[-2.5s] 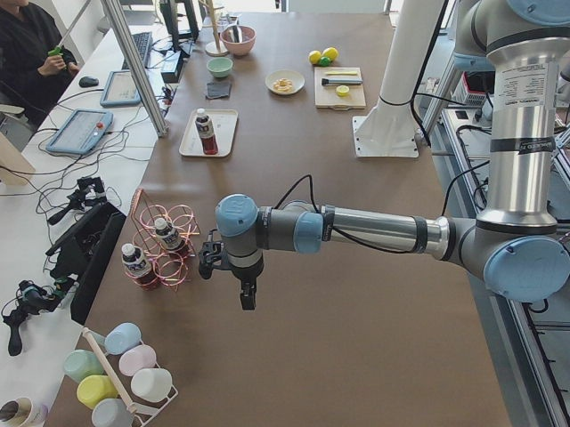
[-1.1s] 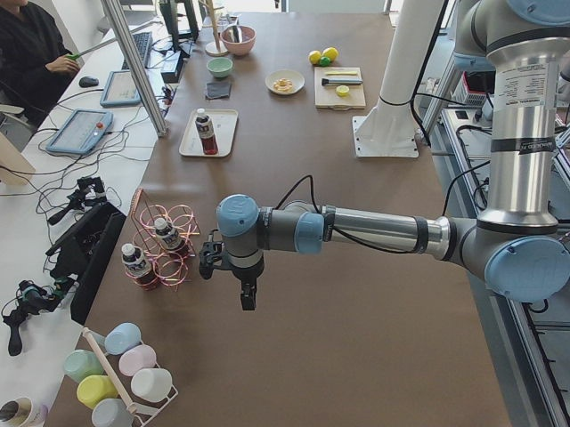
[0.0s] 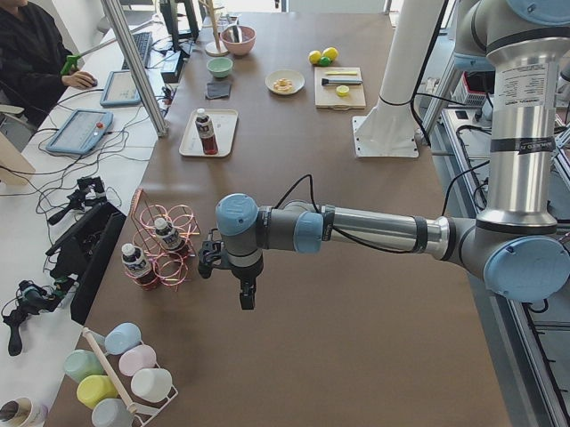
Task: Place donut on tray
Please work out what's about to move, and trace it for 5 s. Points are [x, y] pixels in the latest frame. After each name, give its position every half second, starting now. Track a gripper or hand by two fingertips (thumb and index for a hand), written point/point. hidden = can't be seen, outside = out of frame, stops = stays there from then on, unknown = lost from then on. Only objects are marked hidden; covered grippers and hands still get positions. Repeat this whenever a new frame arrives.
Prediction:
right gripper: outside outside outside outside outside outside [258, 27]/[260, 23] [260, 42]/[263, 36] [271, 56]/[273, 50] [281, 70]/[282, 64] [282, 70]/[283, 65]
hand on the left: [89, 85]/[97, 82] [89, 86]/[97, 82] [88, 86]/[96, 83] [94, 77]/[102, 73] [112, 52]/[120, 47] [116, 45]/[122, 39] [101, 54]/[108, 48] [80, 66]/[87, 64] [75, 63]/[82, 65] [70, 61]/[77, 67] [71, 60]/[77, 66]

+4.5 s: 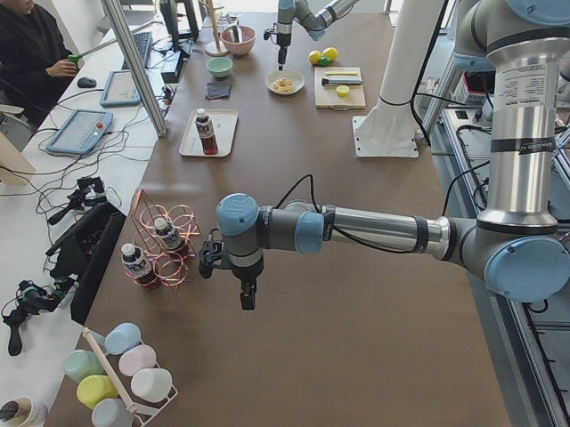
cream plate with donut: [285, 82] [284, 81] [283, 80] [281, 78] [273, 66] [254, 69] [234, 91] [214, 114] [210, 119] [209, 120] [210, 123]
right gripper: [281, 70]/[282, 64] [282, 70]/[283, 65] [283, 69]/[284, 66] [284, 68]/[284, 66] [278, 58]/[278, 56] [261, 61]/[261, 59] [241, 81]/[242, 78] [222, 101]/[223, 99] [219, 106]/[220, 103] [218, 108]/[219, 105] [213, 105]/[220, 100]

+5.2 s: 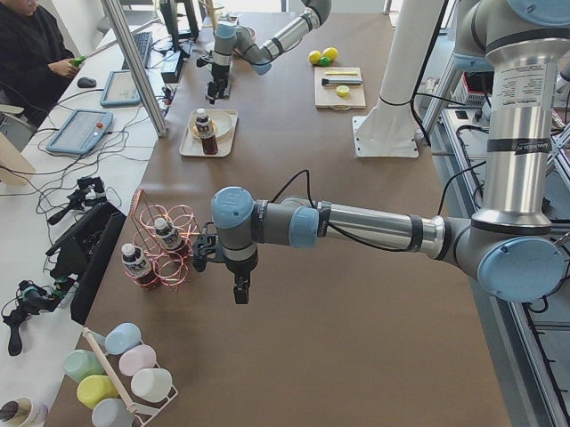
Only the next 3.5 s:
right gripper: [212, 104]/[220, 98] [224, 81]/[231, 75] [237, 58]/[242, 52] [250, 40]/[254, 35] [265, 25]/[267, 22] [275, 18]/[275, 15] stops

